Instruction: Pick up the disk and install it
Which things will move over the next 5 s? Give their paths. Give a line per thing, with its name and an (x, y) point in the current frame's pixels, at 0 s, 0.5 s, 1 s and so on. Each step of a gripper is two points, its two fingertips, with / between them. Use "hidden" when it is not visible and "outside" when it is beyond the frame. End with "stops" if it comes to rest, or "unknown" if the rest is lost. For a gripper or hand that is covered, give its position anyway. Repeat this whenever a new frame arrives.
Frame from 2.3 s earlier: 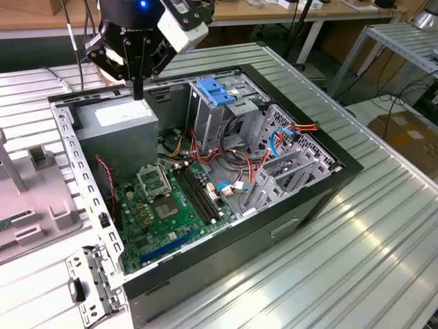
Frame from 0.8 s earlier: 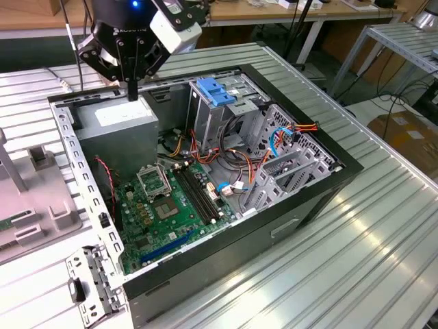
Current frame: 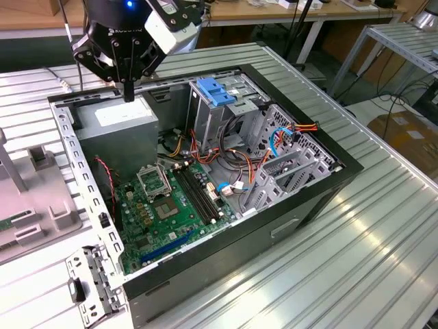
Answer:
gripper: (131, 100)/(130, 100) (129, 100)/(129, 100) (127, 100)/(127, 101) (126, 101)/(126, 101) (125, 101)/(125, 101) (124, 101)/(124, 101) (123, 101)/(122, 102) (122, 102)/(121, 102) (120, 102)/(119, 102) (118, 103)/(117, 103) (116, 103)/(115, 103)

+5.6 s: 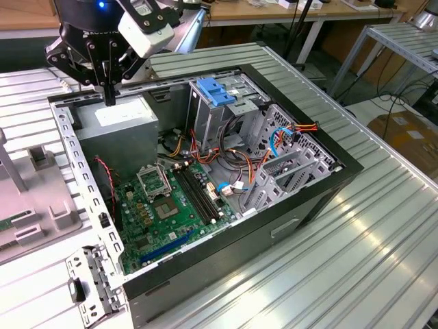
gripper: (112, 104)/(112, 104) (110, 104)/(110, 104) (107, 105)/(106, 105) (104, 106)/(103, 106) (100, 106)/(100, 106) (97, 107)/(97, 107) (94, 108)/(93, 108) (90, 108)/(90, 108) (87, 109)/(87, 109) (84, 110)/(84, 110) (81, 110)/(81, 110)

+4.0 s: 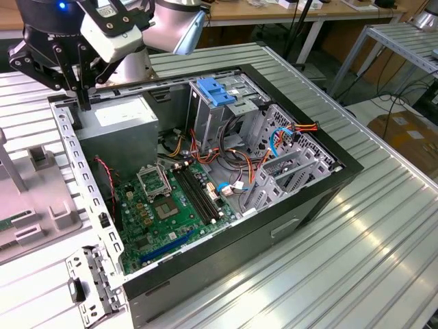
gripper: (87, 109)/(87, 109) (84, 110)/(84, 110) (81, 110)/(81, 110) (77, 111)/(77, 111) (74, 112)/(74, 112) (70, 113)/(70, 113) (67, 113)/(67, 113) (64, 114)/(63, 114) (59, 115)/(59, 115) (54, 116)/(54, 116) (49, 117)/(49, 117)

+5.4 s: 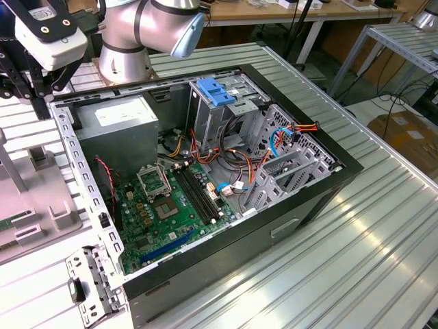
gripper: (47, 118)/(46, 118) (43, 119)/(42, 119) (38, 120)/(38, 120) (33, 121)/(33, 121) (28, 122)/(28, 122) (24, 123)/(23, 123) (19, 124)/(19, 124) (14, 125)/(13, 125) (8, 126)/(8, 126) outside outside

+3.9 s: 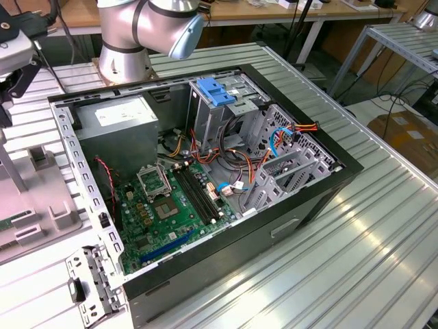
gripper: (10, 126)/(9, 126) (1, 128)/(0, 128) outside outside outside outside outside outside outside outside outside

